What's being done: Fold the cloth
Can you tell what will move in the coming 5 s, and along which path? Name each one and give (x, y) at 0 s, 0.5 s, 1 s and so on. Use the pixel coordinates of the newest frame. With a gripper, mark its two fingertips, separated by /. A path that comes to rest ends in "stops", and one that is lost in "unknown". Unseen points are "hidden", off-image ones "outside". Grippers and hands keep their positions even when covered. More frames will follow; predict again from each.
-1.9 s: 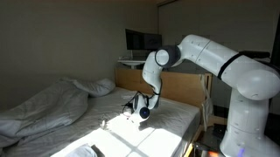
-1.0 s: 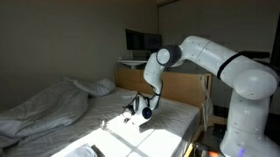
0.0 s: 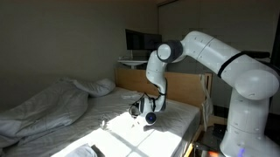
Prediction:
gripper: (134, 117)/(143, 118) (131, 120)/(141, 122) (123, 121)/(133, 123) (121, 122)/(131, 123) (120, 122)/(127, 124) (120, 122)/(122, 122) (113, 126)/(114, 126) (109, 120)/(114, 119) (120, 113)/(130, 114) (124, 114)/(134, 116) (128, 116)/(137, 119)

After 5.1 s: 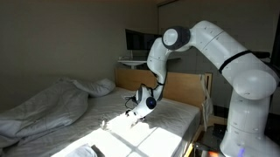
gripper: (127, 116)/(137, 119) (128, 117)/(138, 121) (129, 118)/(138, 123) (129, 118)/(138, 123) (129, 117)/(139, 121) (130, 117)/(139, 121) (131, 115)/(140, 120) (116, 117)/(125, 123) (112, 121)/(122, 127) (112, 124)/(121, 129) (116, 124)/(125, 130)

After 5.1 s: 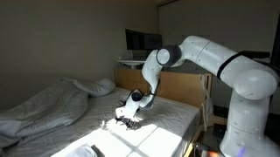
gripper: (117, 124)/(126, 129) (120, 121)/(129, 127) (122, 120)/(130, 126) (125, 119)/(133, 126) (127, 118)/(135, 125) (126, 116)/(134, 123) (127, 118)/(134, 124) (127, 119)/(132, 124) (129, 121)/(130, 122) (130, 121)/(132, 122) (129, 122)/(135, 126)

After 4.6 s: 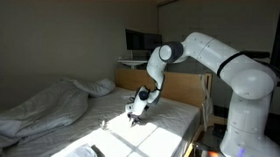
gripper: (130, 121)/(132, 123) (129, 121)/(136, 126) (130, 119)/(139, 124) (130, 118)/(136, 122) (129, 119)/(136, 124) (130, 120)/(134, 123) (132, 121)/(132, 122) (131, 120)/(132, 121) (129, 118)/(134, 121) (128, 118)/(135, 121) (130, 119)/(132, 120)

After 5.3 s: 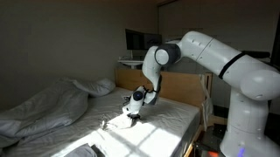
gripper: (131, 119)/(132, 120) (129, 118)/(133, 120) (127, 116)/(136, 120) (127, 116)/(134, 119) (129, 118)/(131, 119) (129, 118)/(130, 119) (126, 115)/(127, 115) (120, 119)/(121, 119) (114, 124)/(115, 123) (116, 123)/(117, 123) (117, 124)/(119, 122)

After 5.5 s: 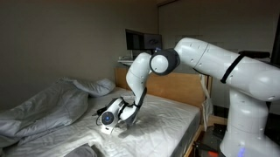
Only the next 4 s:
gripper: (111, 122)/(118, 119) (111, 127)/(121, 122) (119, 131)/(129, 128) (124, 128)/(135, 128) (119, 131)/(129, 134) (112, 133)/(122, 138) (113, 129)/(123, 135) (119, 126)/(129, 132) (124, 124)/(133, 129)

